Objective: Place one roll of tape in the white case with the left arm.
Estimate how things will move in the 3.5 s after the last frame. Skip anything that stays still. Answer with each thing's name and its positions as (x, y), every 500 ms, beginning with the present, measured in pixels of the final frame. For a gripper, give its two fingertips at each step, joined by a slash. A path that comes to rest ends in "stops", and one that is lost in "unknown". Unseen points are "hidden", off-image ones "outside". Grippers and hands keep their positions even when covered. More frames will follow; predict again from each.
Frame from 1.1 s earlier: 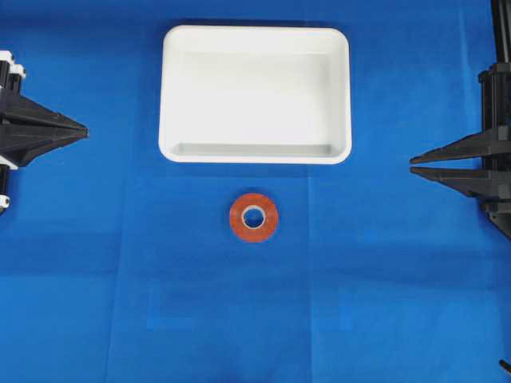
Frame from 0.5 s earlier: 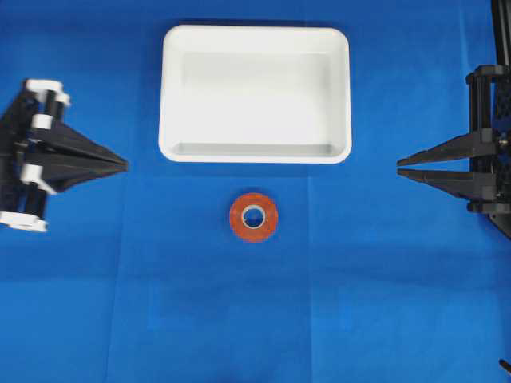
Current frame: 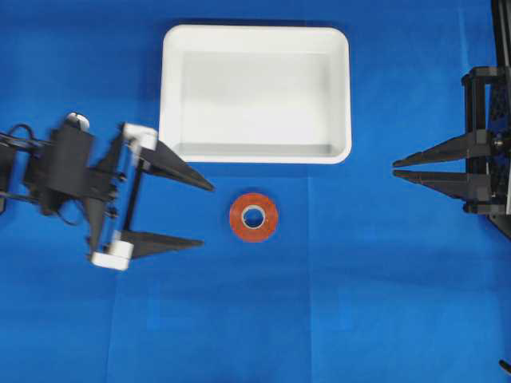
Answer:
orange tape roll: (254, 217) (254, 217) (254, 217) (250, 203) (245, 186) (245, 146) (251, 102) (252, 102)
robot's left gripper: (211, 184)/(197, 249) (250, 209)/(244, 264) (258, 219)/(253, 269) (255, 228)/(254, 246) (253, 230)/(252, 249) (253, 133)/(255, 151) (257, 103)/(260, 119) (253, 95)/(260, 131)
robot's right gripper: (407, 156)/(407, 156) (403, 157)/(403, 157) (400, 159)/(400, 159) stops

